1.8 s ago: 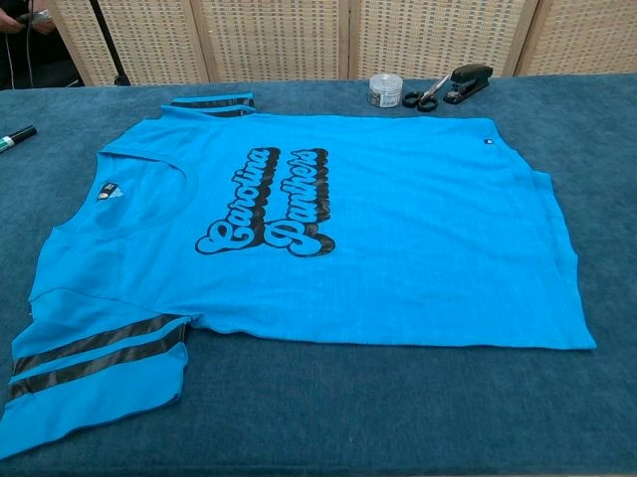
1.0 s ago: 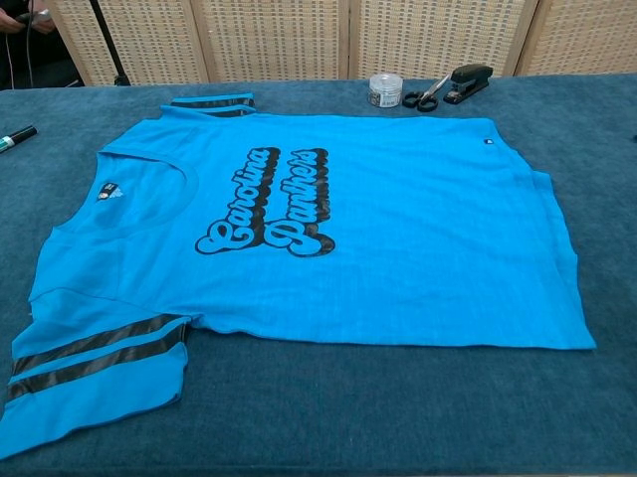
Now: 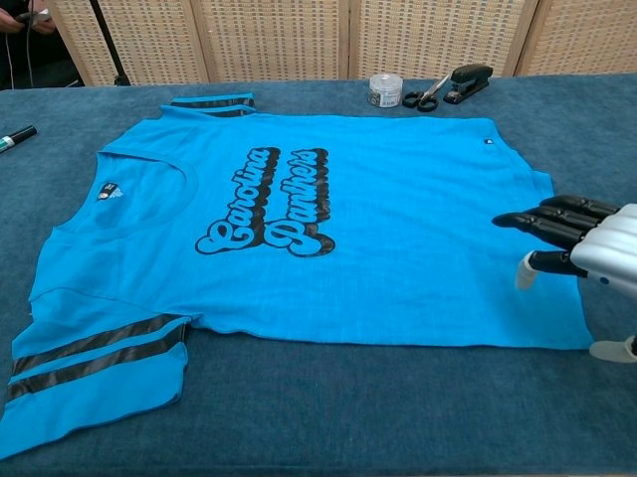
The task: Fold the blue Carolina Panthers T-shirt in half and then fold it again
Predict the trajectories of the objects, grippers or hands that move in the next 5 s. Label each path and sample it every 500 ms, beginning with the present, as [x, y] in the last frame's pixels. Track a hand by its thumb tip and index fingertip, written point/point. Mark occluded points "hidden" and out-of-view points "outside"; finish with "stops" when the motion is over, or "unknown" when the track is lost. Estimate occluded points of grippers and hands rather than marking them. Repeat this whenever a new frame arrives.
left robot hand: outside outside outside outside outside outside outside outside [0, 422]/[26, 345] [0, 437]/[29, 363] [0, 451]/[45, 381]
right robot hand: [591, 349]/[523, 286] [581, 347]/[517, 287] [574, 345]/[514, 289] [584, 346]/[542, 307] [576, 336]/[557, 316] [572, 329]/[569, 320] [571, 326]/[571, 318] [573, 322]/[575, 315] [576, 317]/[577, 309] stops

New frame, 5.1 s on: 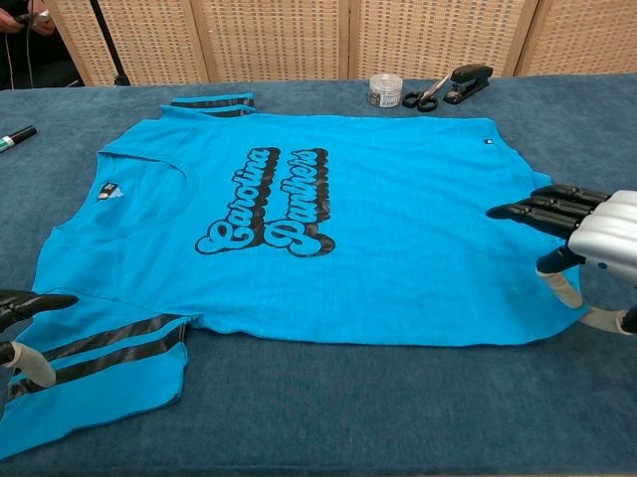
blue Carolina Panthers T-shirt: [295, 248] [295, 248] [295, 248] [296, 247] [297, 246] [297, 246] [297, 245] [297, 247] [297, 279] [301, 307] [307, 319]
left robot hand: [0, 452]/[50, 383] [0, 452]/[48, 384] [0, 440]/[57, 383] [11, 417]/[61, 373] [18, 411]/[57, 381] [19, 399]/[41, 387] [19, 392]/[34, 388] [0, 397]/[3, 390] [0, 442]/[0, 433] [0, 475]/[0, 475] [0, 475]/[0, 475]
right robot hand: [577, 313]/[578, 305] [579, 311]/[580, 303] [581, 308]/[582, 300] [582, 309]/[583, 301] [582, 309]/[583, 301] [582, 309]/[583, 301] [583, 311]/[584, 303] [591, 334]/[594, 325] [621, 398]/[631, 392] [635, 453]/[635, 445] [635, 471]/[635, 465]

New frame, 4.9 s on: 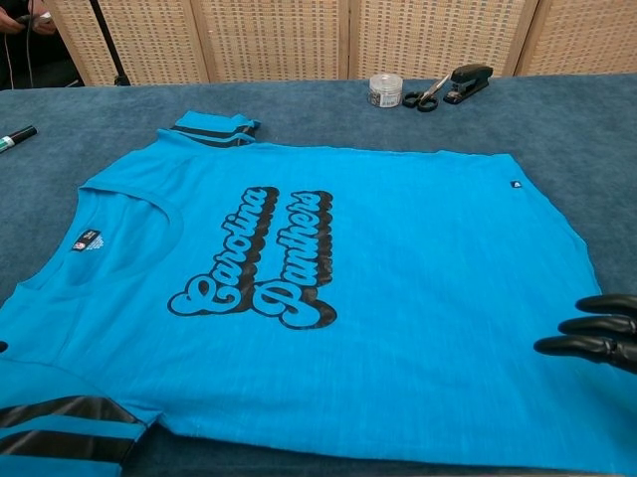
blue Carolina Panthers T-shirt: [306, 317] [311, 326] [313, 329] [314, 330] [305, 318] [306, 273] [312, 239] [316, 223] [324, 211] stops
left robot hand: [0, 475]/[0, 475] [0, 475]/[0, 475] [0, 475]/[0, 475] [0, 475]/[0, 475] [0, 405]/[0, 399] [3, 253]/[17, 247] [46, 153]/[67, 153] [111, 109]/[126, 113] [156, 100]/[168, 104] [177, 99]/[188, 102] [183, 100]/[193, 102]
right robot hand: [635, 470]/[635, 462] [635, 475]/[635, 475] [635, 475]/[635, 475] [635, 475]/[635, 475] [635, 385]/[635, 379] [635, 231]/[635, 218] [596, 145]/[602, 130] [540, 111]/[552, 97] [525, 109]/[536, 97] [526, 122]/[536, 111] [549, 150]/[528, 92]

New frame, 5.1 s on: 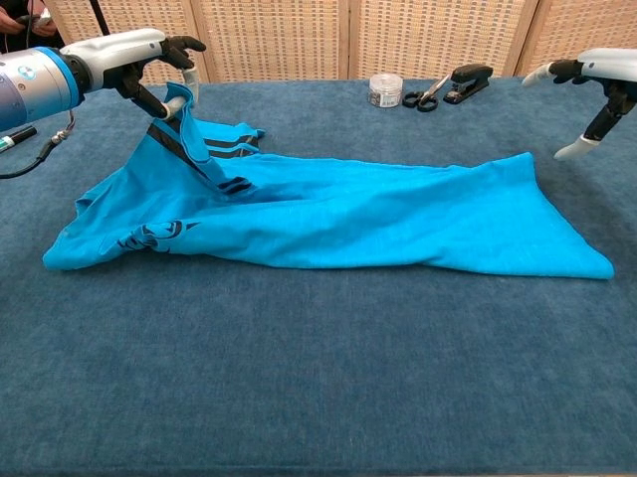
left robot hand: [184, 100]/[194, 102] [176, 94]/[186, 96] [164, 84]/[168, 74] [167, 72]/[171, 61] [160, 75]/[164, 63] [154, 81]/[158, 48] [144, 88]/[152, 30] [84, 100]/[96, 23] outside outside outside
right robot hand: [555, 156]/[524, 83] [635, 114]/[621, 40] outside outside outside outside outside outside [635, 159]/[612, 87] [547, 248]/[469, 188] [575, 265]/[499, 210]

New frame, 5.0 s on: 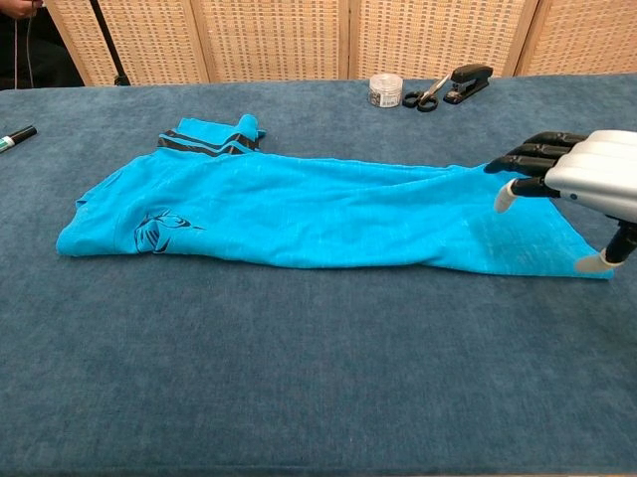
blue Carolina Panthers T-shirt: [324, 208] [324, 208] [324, 208] [324, 208] [324, 208] [323, 207] [322, 207] [322, 206] [324, 206] [344, 206] [393, 207]
right robot hand: [575, 265]/[499, 210] [563, 277]/[491, 224] [563, 274]/[496, 224] [569, 276]/[516, 235] [565, 270]/[523, 237] [553, 256]/[518, 231] [550, 247]/[524, 236] [547, 238]/[530, 235] [565, 230]/[549, 227] [618, 220]/[601, 217] outside

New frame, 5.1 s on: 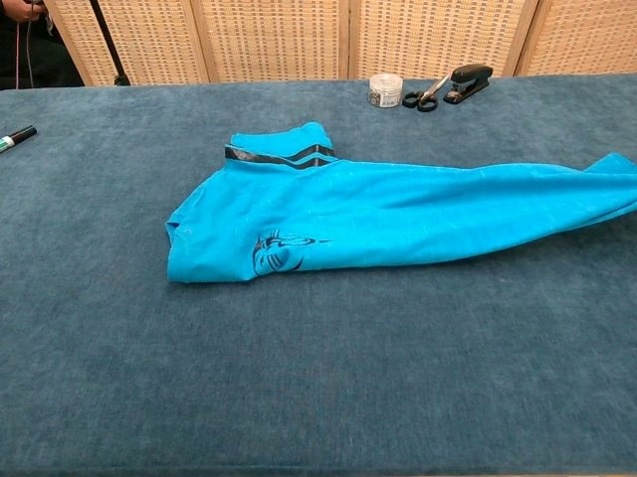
blue Carolina Panthers T-shirt: [400, 208] [465, 216] [512, 225] [523, 228] [508, 217] [487, 214] [469, 212] [453, 211] [446, 221] [440, 223] [437, 225]
right robot hand: outside outside outside outside [629, 117]/[608, 117] [552, 117]/[530, 120] [489, 107]/[468, 111] [445, 104]/[427, 108] [385, 159]/[367, 163] [359, 197]/[344, 198] [355, 259]/[300, 193]

